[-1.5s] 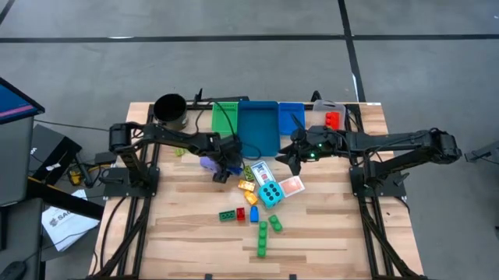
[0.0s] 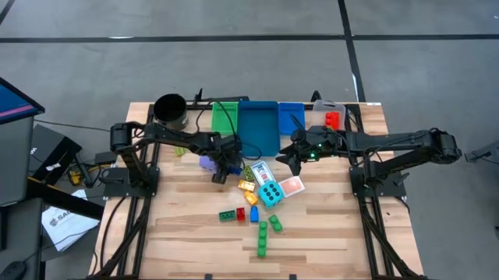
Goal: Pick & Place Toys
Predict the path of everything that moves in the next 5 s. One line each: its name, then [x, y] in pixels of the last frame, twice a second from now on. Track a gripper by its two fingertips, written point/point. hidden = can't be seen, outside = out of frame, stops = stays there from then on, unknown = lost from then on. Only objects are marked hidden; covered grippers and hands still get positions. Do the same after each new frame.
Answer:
blue toy brick: [234, 170] [238, 154] [242, 139] [242, 122] [228, 105] [225, 102] [227, 105] [222, 101] [223, 102] [223, 106] [222, 117]
robot's left gripper: [232, 169]/[230, 175] [234, 163]/[232, 169] [243, 142]/[244, 148] [240, 118]/[243, 124] [220, 101]/[225, 105] [223, 107]/[227, 111] [222, 106]/[227, 109] [219, 103]/[224, 107] stops
robot's right gripper: [276, 159]/[279, 153] [278, 155]/[281, 149] [290, 131]/[293, 125] stops

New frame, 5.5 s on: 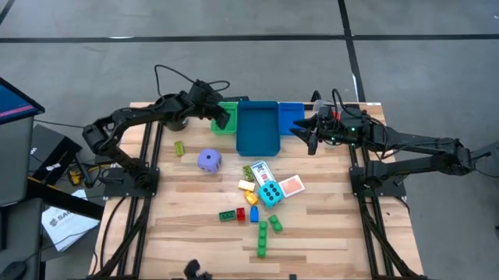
lime green toy brick: [249, 173] [249, 173] [249, 173] [249, 173] [249, 173] [249, 173] [248, 173] [247, 173] [247, 167] [242, 144] [233, 115]
robot's left gripper: [227, 112]/[231, 116] [244, 152]/[244, 157] [249, 166]/[246, 177] [245, 165]/[240, 177] [245, 170]/[241, 180] [250, 165]/[245, 176] [251, 168]/[245, 179] [251, 170]/[248, 176] [249, 168]/[248, 172] [250, 146]/[250, 150] [233, 106]/[234, 110]

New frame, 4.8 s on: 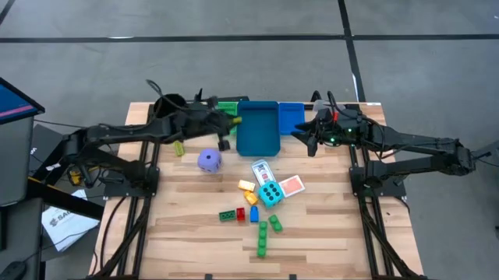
lime green toy brick: [235, 121] [229, 106] [225, 97] hidden hidden [225, 127] stops
robot's left gripper: [239, 117]/[240, 121] [230, 100]/[231, 103] [229, 94]/[231, 97] [234, 107]/[236, 109] [233, 108]/[235, 110] [232, 107]/[235, 110] [227, 110]/[231, 113] [213, 114]/[216, 117] [186, 137]/[197, 140] [173, 151]/[188, 152] [175, 158]/[189, 155]
robot's right gripper: [291, 133]/[294, 127] [291, 132]/[294, 126] [291, 131]/[295, 125] [291, 131]/[295, 125] [291, 131]/[295, 125] [291, 132]/[295, 126] [291, 132]/[295, 126] [290, 136]/[293, 130] [284, 140]/[288, 134] [279, 145]/[282, 138] [278, 147]/[281, 140]

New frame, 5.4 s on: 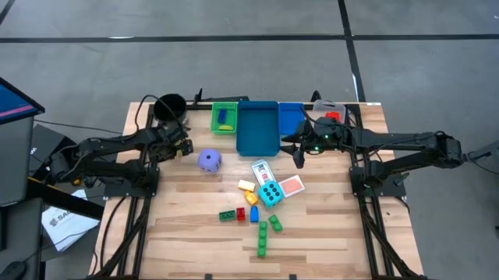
lime green toy brick: [179, 149] [179, 149] [179, 149] [179, 149] hidden hidden hidden hidden [199, 116] [202, 112] [208, 109]
robot's left gripper: [172, 157]/[185, 153] [171, 152]/[185, 148] [173, 153]/[186, 150] [176, 151]/[183, 150] [176, 151]/[183, 150] [178, 153]/[184, 151] [183, 146]/[188, 144] [190, 135]/[195, 133] [201, 123]/[204, 121] [203, 118]/[206, 116] [209, 115]/[211, 113]

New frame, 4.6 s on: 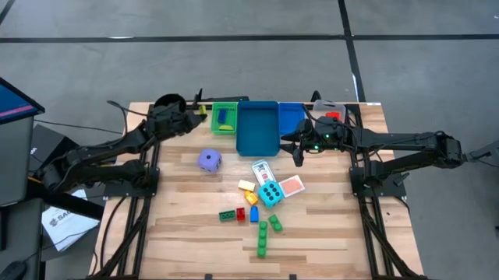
lime green toy brick: [203, 111] [209, 109] [216, 108] [217, 109] [216, 113] [216, 113] [216, 113] [218, 114] [228, 117] stops
robot's left gripper: [204, 117]/[206, 115] [212, 115]/[214, 113] [218, 116]/[220, 114] [216, 116]/[219, 113] [213, 121]/[217, 119] [213, 122]/[217, 119] [213, 122]/[218, 119] [214, 124]/[219, 122] [214, 124]/[219, 122] [231, 137]/[234, 136] [242, 162]/[242, 166]

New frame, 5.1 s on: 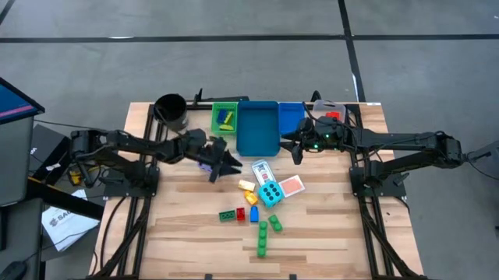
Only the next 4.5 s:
yellow toy brick: [246, 186] [246, 186] [246, 186] [246, 186] [246, 186] [246, 186] [247, 186] [248, 185] [248, 174] [248, 159]
robot's left gripper: [242, 166]/[241, 172] [238, 173]/[236, 181] [239, 173]/[236, 184] [242, 177]/[239, 189] [243, 179]/[239, 191] [243, 182]/[239, 194] [243, 183]/[240, 192] [242, 182]/[241, 189] [245, 175]/[244, 181] [236, 146]/[238, 153]

